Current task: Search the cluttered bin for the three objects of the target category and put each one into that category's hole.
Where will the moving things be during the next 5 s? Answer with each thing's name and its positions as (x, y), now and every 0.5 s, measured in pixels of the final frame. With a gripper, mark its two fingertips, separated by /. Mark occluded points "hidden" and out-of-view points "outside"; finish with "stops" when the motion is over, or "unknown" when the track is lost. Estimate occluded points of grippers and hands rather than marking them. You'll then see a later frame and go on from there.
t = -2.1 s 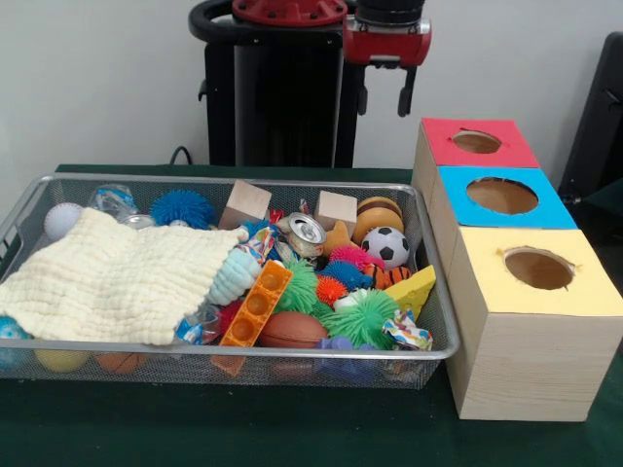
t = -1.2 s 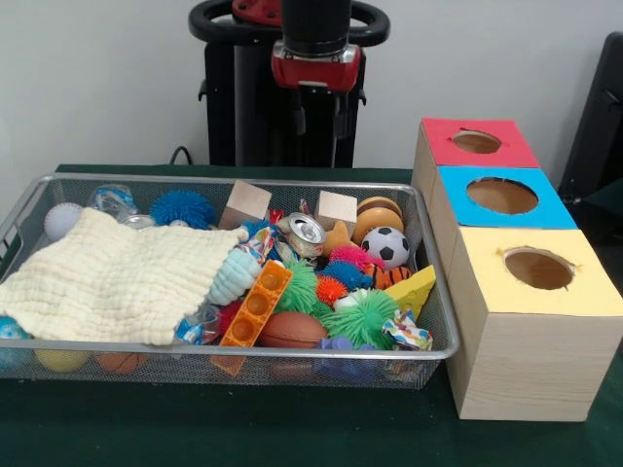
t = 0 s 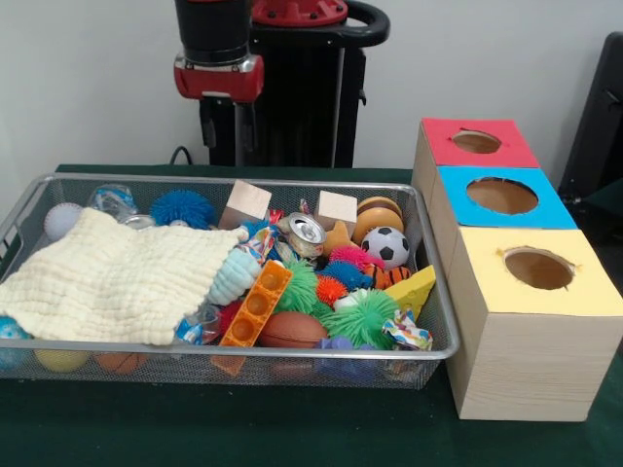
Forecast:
crumpled clear plastic bottle: (114, 204) (114, 204) (114, 204) (114, 204) (114, 204) (113, 209) (116, 216) (114, 216) (112, 210) (106, 206) (101, 201)
gripper: (238, 147)/(208, 145) (202, 153)/(170, 151) (155, 163)/(120, 161) (108, 182)/(71, 180) (110, 219)/(76, 217) (149, 240)/(118, 241) (154, 254)/(124, 255) (148, 252)/(118, 254) (142, 240)/(111, 242) (130, 234)/(97, 236) (119, 227)/(86, 229)

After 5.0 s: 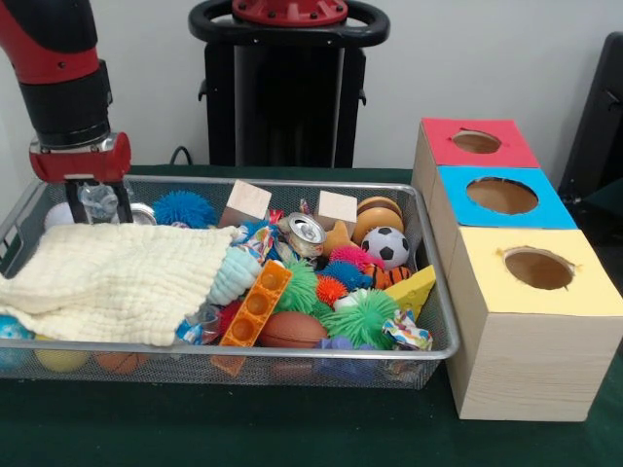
crumpled clear plastic bottle: (101, 201) (103, 197) (104, 197) (107, 197) (108, 199) (110, 202) (110, 202) (109, 201) (108, 202) (109, 205) (111, 210)
gripper: (120, 229)/(87, 230) (116, 211)/(84, 213) (118, 194)/(86, 195) (128, 189)/(97, 191) (140, 195)/(109, 198) (154, 202)/(123, 205) (152, 202)/(120, 205) (138, 194)/(105, 196) (136, 193)/(102, 195) (141, 201)/(109, 204) (141, 217)/(110, 220)

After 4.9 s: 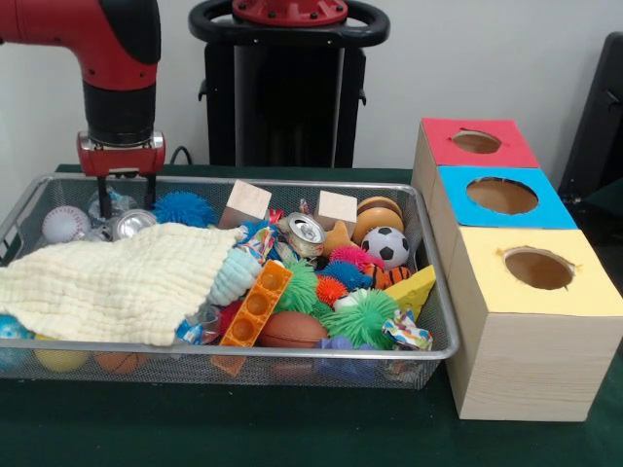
gripper: (143, 213)/(111, 216) (142, 223)/(111, 225) (141, 221)/(110, 223) (132, 209)/(101, 210) (125, 202)/(93, 202) (131, 203)/(101, 203) (133, 209)/(103, 210) (135, 220)/(105, 221) (128, 238)/(112, 239) (120, 241)/(120, 241) (123, 238)/(123, 238)

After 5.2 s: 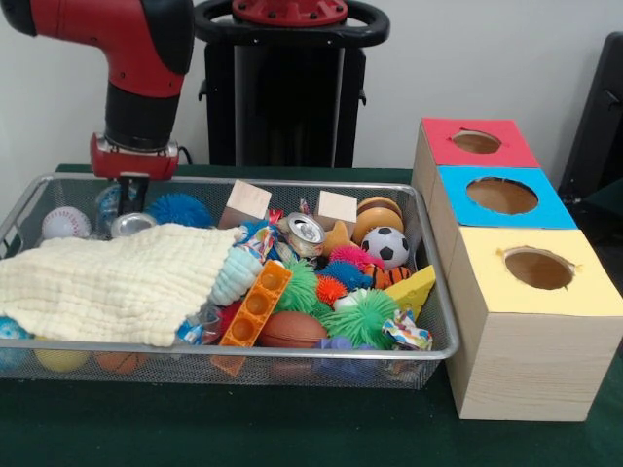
gripper: (126, 221)/(126, 221) (126, 183)/(126, 183) (132, 184)/(132, 184) (158, 191)/(130, 190) (163, 194)/(132, 194) (160, 201)/(129, 202) (152, 199)/(120, 199) (128, 188)/(95, 185) (114, 178)/(81, 175) (126, 187)/(94, 185) (138, 199)/(107, 198)

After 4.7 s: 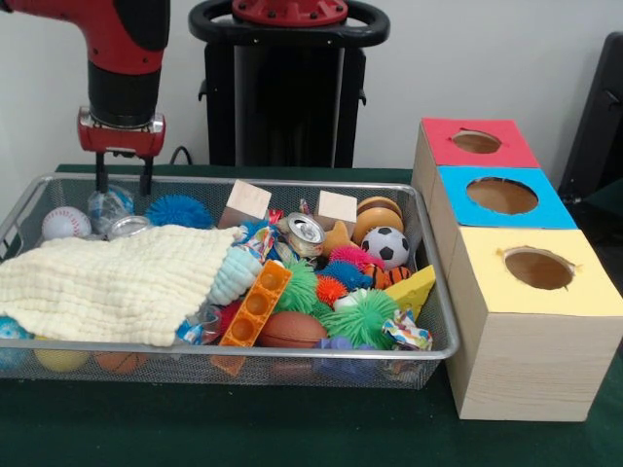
crumpled clear plastic bottle: (111, 208) (109, 211) (109, 212) (107, 213) (107, 215) (107, 218) (105, 225) (102, 226) (101, 226) (101, 226) (115, 229)
gripper: (137, 193)/(105, 192) (135, 199)/(104, 198) (133, 199)/(103, 199) (129, 200)/(99, 199) (121, 204)/(92, 202) (118, 210)/(89, 205) (115, 218)/(85, 213) (75, 209)/(74, 209) (64, 208)/(64, 208) (69, 220)/(67, 220) (93, 226)/(62, 220)

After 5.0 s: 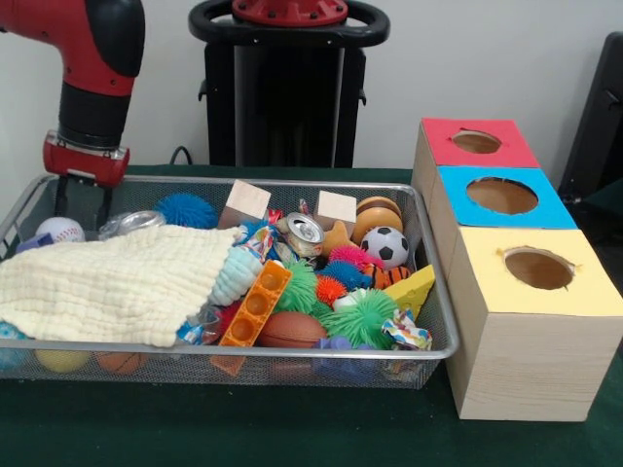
crumpled clear plastic bottle: (115, 229) (126, 231) (124, 231) (124, 231) (124, 231) (110, 228) (103, 227) stops
silver can: (141, 228) (143, 229) (142, 229) (142, 229) (142, 229) (137, 228) (134, 228) (136, 228) (136, 228) (133, 231) (130, 234)
blue spiky ball: (185, 216) (185, 216) (185, 216) (185, 216) (185, 216) (183, 217) (182, 218) (185, 218) (183, 218) (177, 222) (173, 224)
gripper: (92, 226)/(62, 220) (113, 222)/(83, 218) (117, 211)/(87, 206) (118, 207)/(87, 203) (126, 205)/(94, 200) (152, 200)/(121, 197) (175, 201)/(145, 198) (195, 215)/(165, 213) (190, 208)/(159, 204) (168, 219)/(137, 213) (164, 225)/(135, 218)

